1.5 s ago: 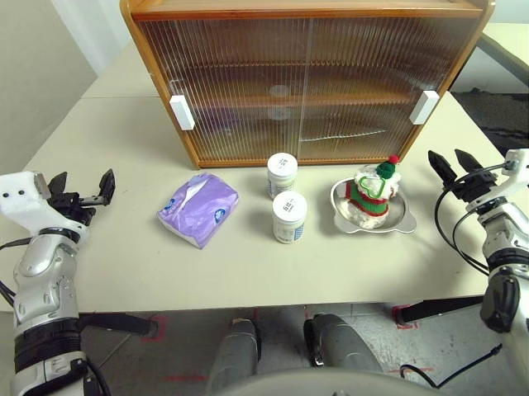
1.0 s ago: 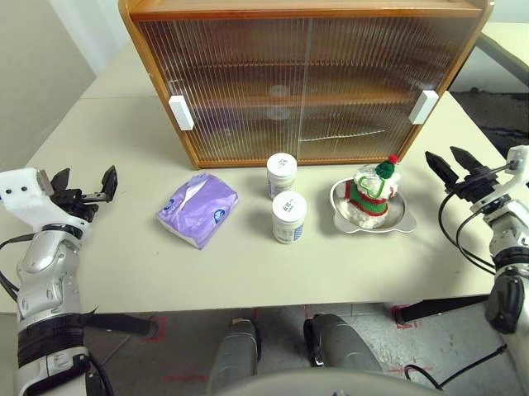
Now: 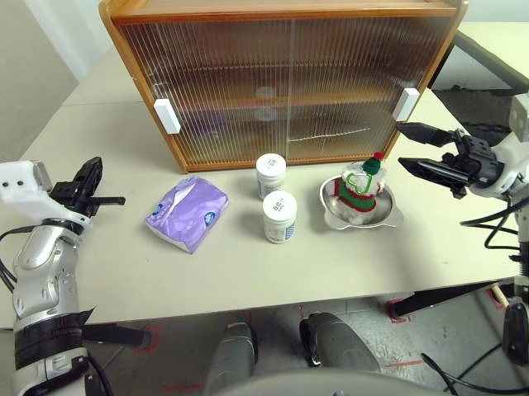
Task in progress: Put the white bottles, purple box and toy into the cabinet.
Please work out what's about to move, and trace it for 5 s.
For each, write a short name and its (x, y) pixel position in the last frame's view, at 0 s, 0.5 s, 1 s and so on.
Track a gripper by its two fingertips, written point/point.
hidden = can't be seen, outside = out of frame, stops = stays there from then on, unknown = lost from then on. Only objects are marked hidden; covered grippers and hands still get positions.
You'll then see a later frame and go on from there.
ribbed glass sliding door: (220, 89) (223, 88) (226, 88) (226, 87) (228, 87) (244, 86) (269, 86) (307, 85) (339, 84) (343, 83) (338, 83)
left gripper: (97, 157)/(101, 158) (113, 141)/(117, 141) (130, 125)/(134, 125) (147, 115)/(151, 117) (160, 113)/(164, 114) (182, 108)/(185, 110) (204, 100)/(208, 102) (238, 99)/(242, 101) (266, 98)/(272, 101) (243, 98)/(262, 110) (181, 134)/(215, 147)
right gripper: (398, 159)/(396, 126) (391, 164)/(391, 128) (384, 169)/(385, 130) (381, 169)/(384, 130) stops

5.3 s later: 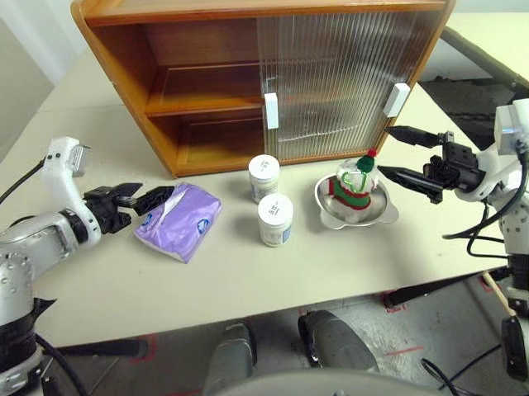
purple tissue pack: (179, 221) (179, 223) (185, 193) (208, 133) (210, 104) (212, 76) (213, 86) (212, 85) (212, 84) (209, 83) (203, 68)
left gripper: (142, 184)/(174, 187) (158, 212)/(170, 214) (167, 193)/(172, 195) (188, 135)/(192, 138) (192, 106)/(196, 108) (196, 76)/(201, 78) (179, 70)/(213, 64) (181, 55)/(219, 64) (203, 91)/(217, 98) (220, 105)/(225, 108) (211, 86)/(215, 88)

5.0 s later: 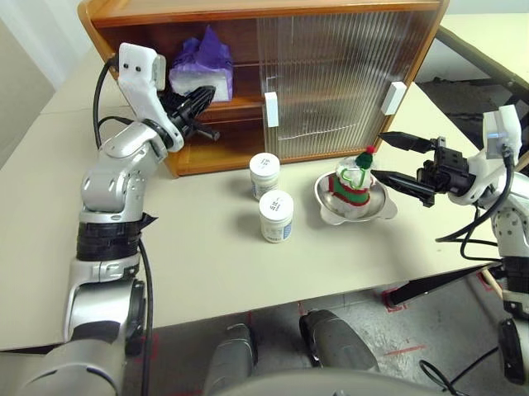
ribbed glass sliding door: (331, 81) (327, 80) (324, 80) (322, 80) stops
purple tissue pack: (203, 68) (205, 65) (199, 67) (195, 69) stops
white bottle: (264, 177) (262, 177) (260, 177) (258, 177) (257, 178) (256, 179) (255, 179) (254, 180) (232, 168) (210, 148) (208, 138)
left gripper: (211, 86)/(215, 88) (217, 78)/(221, 80) (212, 126)/(228, 132) (203, 165)/(230, 175) (206, 176)/(230, 194) (228, 184)/(248, 209) (245, 180)/(265, 206) (251, 178)/(269, 200) (229, 168)/(251, 183) (203, 151)/(231, 160) (198, 142)/(227, 147)

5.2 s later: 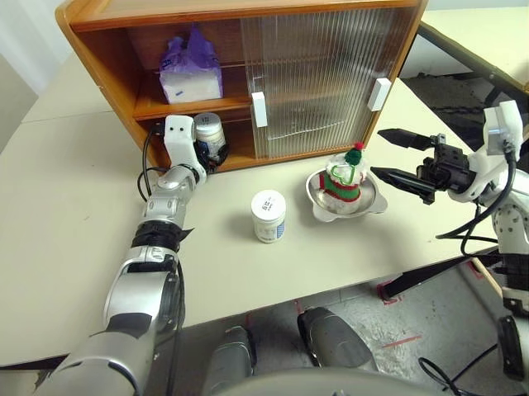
white bottle: (210, 136) (209, 136) (210, 135) (213, 135) (215, 135) (221, 135) (228, 133) (234, 132) stops
left gripper: (199, 139)/(228, 144) (195, 139)/(228, 145) (191, 140)/(225, 146) (194, 143)/(214, 147) (196, 146)/(204, 148) (202, 143)/(207, 144) (209, 137)/(214, 138) (217, 134)/(222, 136) (217, 140)/(222, 142) (216, 169)/(226, 181) (233, 204)/(250, 234)
right gripper: (369, 168)/(377, 132) (375, 178)/(376, 138) (374, 179)/(375, 139) (371, 180)/(373, 141) stops

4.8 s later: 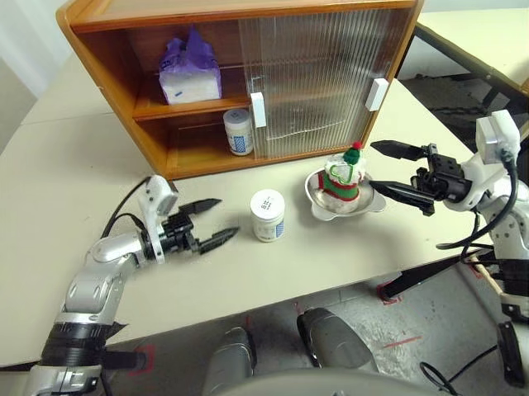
white bottle: (268, 215) (265, 218) (262, 220) (223, 185) (210, 152) (209, 143) (208, 138) (206, 137) (203, 138) (204, 138) (210, 137)
left gripper: (222, 200)/(240, 228) (250, 210)/(266, 242) (265, 215)/(280, 244) (219, 184)/(244, 198) (200, 155)/(228, 161) (198, 146)/(227, 152) (197, 142)/(226, 147) (189, 140)/(228, 145) (179, 148)/(223, 153) (199, 153)/(231, 160) (251, 138)/(259, 143)

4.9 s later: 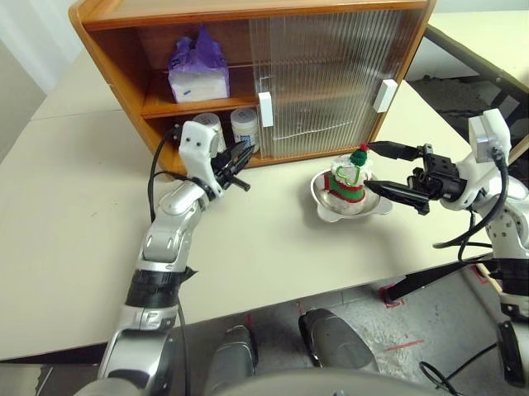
ribbed glass sliding door: (325, 80) (325, 80) (323, 80) (308, 81) (298, 82) (303, 83) (298, 84) (273, 88) (247, 92) (220, 96) (192, 100)
purple tissue pack: (199, 68) (199, 68) (198, 69) (192, 71) (190, 71) (194, 71) (194, 72) (190, 72) (187, 73) (184, 74) (181, 75)
white bottle: (246, 131) (246, 131) (244, 131) (239, 133) (238, 133) (242, 133) (242, 134) (239, 134) (236, 134) (233, 135) (232, 136)
white bottle: (210, 137) (210, 137) (209, 137) (204, 138) (202, 139) (206, 139) (205, 140) (203, 140) (200, 141) (197, 141) (195, 142)
left gripper: (246, 141)/(255, 146) (272, 125)/(278, 129) (287, 110)/(291, 112) (259, 103)/(263, 105) (247, 105)/(251, 107) (259, 111)/(263, 113) (259, 113)/(264, 115) (235, 113)/(240, 115) (211, 112)/(216, 115) (186, 113)/(191, 115) (160, 116)/(165, 118)

